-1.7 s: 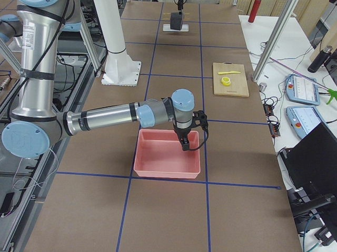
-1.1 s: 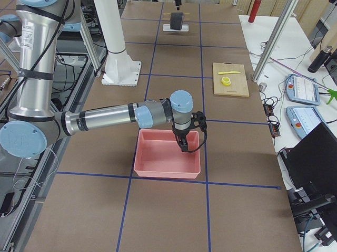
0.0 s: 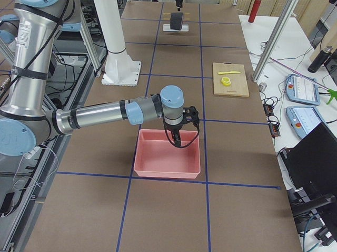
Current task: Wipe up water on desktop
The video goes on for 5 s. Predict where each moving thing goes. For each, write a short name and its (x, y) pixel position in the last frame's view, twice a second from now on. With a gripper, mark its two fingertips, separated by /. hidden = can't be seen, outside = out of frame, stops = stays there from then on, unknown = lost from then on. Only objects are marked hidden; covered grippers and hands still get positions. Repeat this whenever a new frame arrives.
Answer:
dark gray cloth: (176, 21) (176, 21) (176, 21) (176, 21) (176, 21) (176, 21) (176, 21) (178, 19) (180, 15) (184, 24) (189, 33)
robot's left gripper: (181, 8)/(179, 12) (178, 9)/(177, 12) (176, 11)/(176, 14) (176, 13)/(176, 14) (176, 13)/(176, 14) (175, 13)/(176, 14) (175, 13)/(175, 14) (174, 13)/(174, 13) (178, 7)/(178, 7) (187, 9)/(187, 9) (189, 23)/(189, 23)
robot's right gripper: (173, 128)/(177, 144) (173, 127)/(177, 143) (172, 128)/(176, 143) (172, 128)/(176, 144) (171, 127)/(175, 143) (171, 128)/(175, 143) (171, 127)/(175, 143) (171, 127)/(175, 143) (172, 126)/(176, 142) (179, 108)/(182, 122) (181, 79)/(184, 92)

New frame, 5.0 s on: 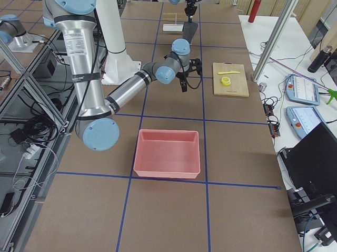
dark gray cloth: (189, 33) (188, 42) (186, 51) (181, 53) (175, 55) (172, 56) (171, 56) (169, 65) (166, 76) (164, 87) (161, 100)
robot's left gripper: (189, 23)/(189, 23) (188, 35)/(188, 35) (184, 41)/(185, 41) (179, 44)/(179, 44) (173, 46)/(173, 46) (171, 47)/(171, 47) (170, 47)/(171, 47) (170, 47)/(171, 47) (175, 39)/(181, 38) (182, 28)/(191, 26) (184, 27)/(193, 25)
robot's right gripper: (181, 80)/(184, 93) (171, 61)/(174, 73) (165, 57)/(168, 67) (166, 54)/(170, 64) (166, 54)/(171, 63) (165, 53)/(169, 62) (167, 56)/(168, 59) (167, 57)/(167, 57) (166, 64)/(166, 64) (162, 88)/(162, 89) (159, 99)/(159, 99)

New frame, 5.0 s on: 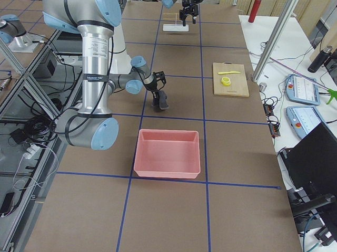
dark gray cloth: (161, 100) (160, 88) (160, 84) (161, 94) (162, 96) (164, 85) (166, 84) (167, 92) (169, 93) (173, 93) (176, 93)
robot's left gripper: (184, 27)/(193, 25) (186, 21)/(195, 19) (190, 12)/(197, 10) (195, 8)/(202, 6) stops
robot's right gripper: (159, 99)/(159, 99) (157, 81)/(157, 82) (159, 84)/(159, 84) (159, 105)/(159, 105) (161, 92)/(161, 92) (161, 76)/(161, 76) (164, 87)/(164, 88) (164, 94)/(164, 94) (164, 78)/(164, 79) (166, 84)/(166, 84) (171, 91)/(171, 91)

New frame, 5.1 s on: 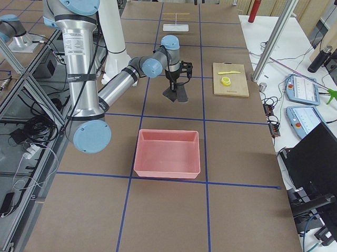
dark gray cloth: (176, 93) (177, 120) (178, 147) (178, 160) stops
robot's left gripper: (196, 6)/(203, 5) (196, 5)/(203, 4) (197, 5)/(203, 3) (197, 5)/(204, 3) (197, 3)/(202, 2) (198, 0)/(199, 3) outside/(192, 3) outside/(186, 1) outside/(182, 1) outside outside
robot's right gripper: (173, 91)/(173, 91) (180, 110)/(180, 110) (176, 135)/(176, 137) (172, 131)/(172, 145) (171, 131)/(171, 146) (171, 130)/(171, 146) (171, 130)/(171, 146) (171, 132)/(171, 147) (172, 132)/(173, 147) stops

